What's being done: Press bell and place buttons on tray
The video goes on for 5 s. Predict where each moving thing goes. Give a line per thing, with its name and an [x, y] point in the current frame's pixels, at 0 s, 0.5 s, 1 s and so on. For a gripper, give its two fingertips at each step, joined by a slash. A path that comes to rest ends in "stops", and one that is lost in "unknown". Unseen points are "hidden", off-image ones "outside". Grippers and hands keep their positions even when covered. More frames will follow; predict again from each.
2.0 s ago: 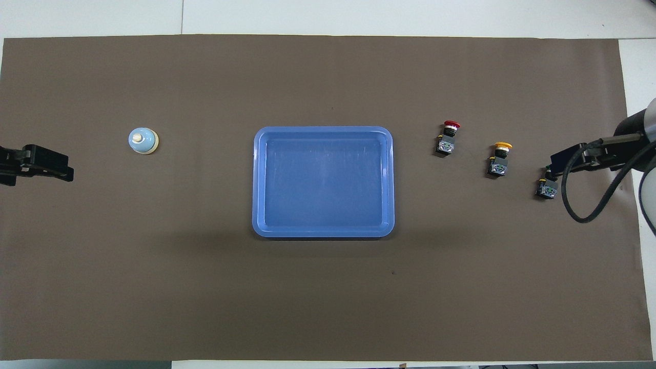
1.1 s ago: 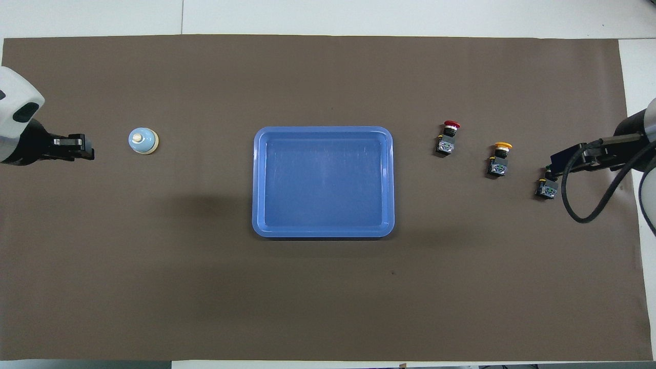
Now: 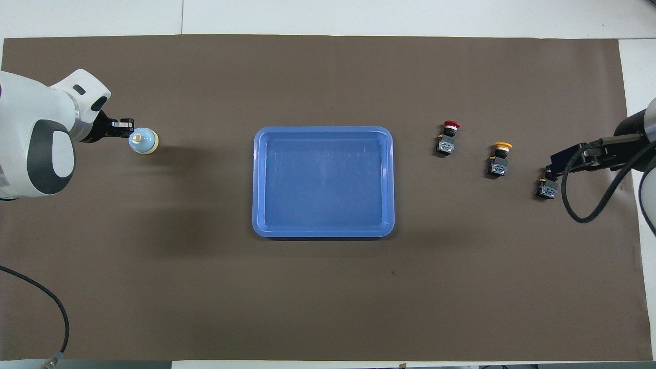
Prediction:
left gripper: [132, 130]/[132, 135] [137, 128]/[137, 133] [139, 128]/[139, 133] [139, 127]/[139, 132] [139, 128]/[139, 133] [129, 129]/[129, 135] [91, 133]/[91, 139] [75, 155]/[75, 162] [78, 166]/[78, 173] [75, 169]/[75, 176] [74, 169]/[74, 176]
right gripper: [546, 168]/[547, 176] [546, 168]/[547, 176] [546, 168]/[547, 176] [546, 168]/[547, 176] [546, 168]/[547, 176] [546, 168]/[547, 176] [546, 168]/[547, 176] [547, 168]/[548, 176] [547, 167]/[548, 175] [543, 166]/[544, 174] [508, 160]/[513, 168]

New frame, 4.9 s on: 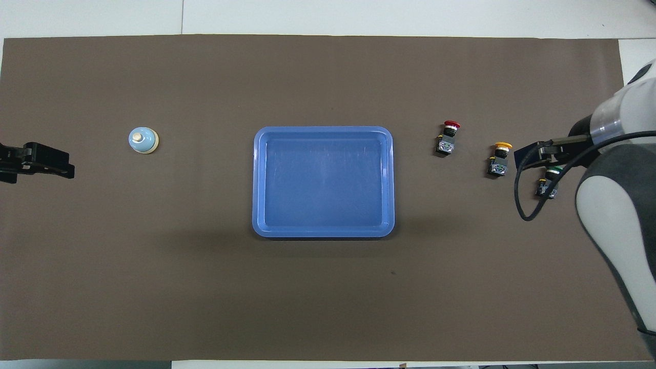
red push button: [448, 138] [448, 138] [448, 138] [448, 138] [448, 138] [449, 138] [431, 130] [386, 141] [363, 159] [360, 167] hidden
right gripper: [516, 161]/[519, 169] [453, 152]/[466, 157] [440, 149]/[460, 154] [436, 145]/[461, 149] [436, 142]/[461, 146] [440, 142]/[458, 144] [423, 134]/[439, 136] [378, 145]/[394, 147] [354, 162]/[371, 164] [353, 172]/[369, 174] [353, 175]/[372, 178]

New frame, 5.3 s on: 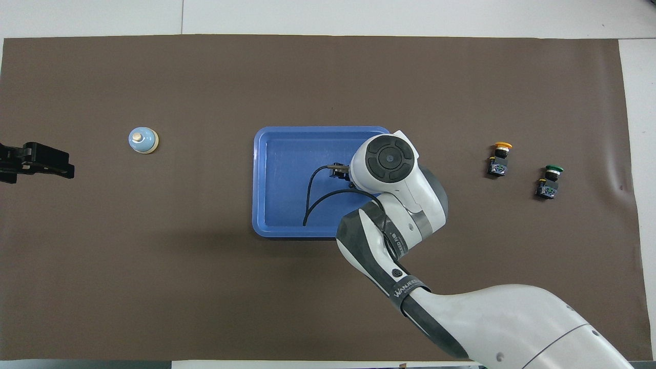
yellow push button: [499, 159] [499, 159] hidden [499, 159] [499, 159] [498, 158] [487, 148] [434, 140] [356, 150] hidden hidden
right gripper: [350, 174]/[375, 178] [388, 145]/[415, 150] [464, 131]/[491, 138] [490, 144]/[515, 152] [487, 156]/[512, 163] [488, 159]/[507, 164] [479, 150]/[495, 154] [426, 142]/[443, 146] [348, 152]/[364, 156] [318, 168]/[335, 172] [317, 176]/[333, 181]

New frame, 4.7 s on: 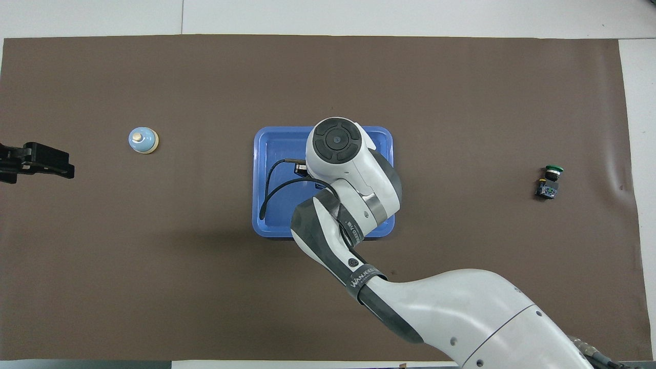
green push button: [549, 182] [549, 182] [549, 182] [549, 182] [549, 182] [549, 182] [549, 182] [549, 182] [549, 181] [541, 170] [450, 160]
right gripper: [316, 174]/[332, 178] [317, 179]/[335, 183] [316, 162]/[341, 168] [409, 127]/[437, 135] [480, 119]/[507, 127] [533, 140]/[557, 148] [538, 174]/[561, 181] [539, 181]/[559, 187] [540, 182]/[556, 187] [532, 172]/[549, 176] [441, 163]/[458, 167]

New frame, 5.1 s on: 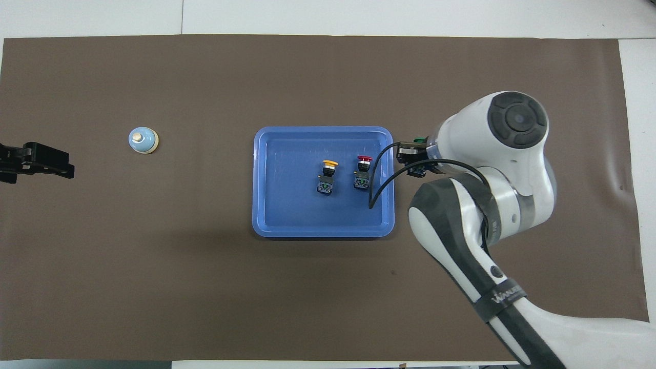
green push button: [418, 158] [318, 170] hidden hidden hidden [284, 193] stops
left gripper: [74, 169]/[74, 176] [74, 169]/[74, 176] [74, 169]/[74, 176] [74, 169]/[74, 176] [74, 169]/[74, 176] [74, 169]/[74, 176] [76, 166]/[76, 173] [91, 150]/[91, 157] [129, 125]/[129, 131] [140, 126]/[140, 132] [141, 129]/[141, 134]
right gripper: [409, 161]/[426, 165] [309, 172]/[326, 176] [283, 183]/[299, 187] [277, 191]/[293, 196] [275, 183]/[301, 189] [290, 162]/[317, 169] [359, 134]/[383, 142] [449, 125]/[464, 133] [544, 140]/[546, 149] [582, 159]/[584, 168] [579, 157]/[581, 166]

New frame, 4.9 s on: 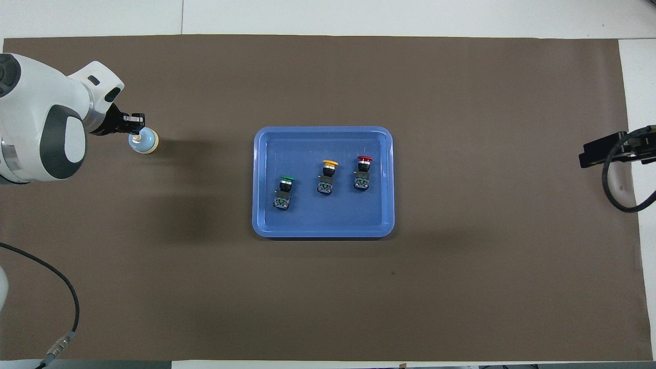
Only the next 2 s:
left gripper: [140, 128]/[140, 133] [141, 133]/[141, 138] [139, 134]/[139, 139] [94, 146]/[94, 153] [83, 164]/[83, 172]

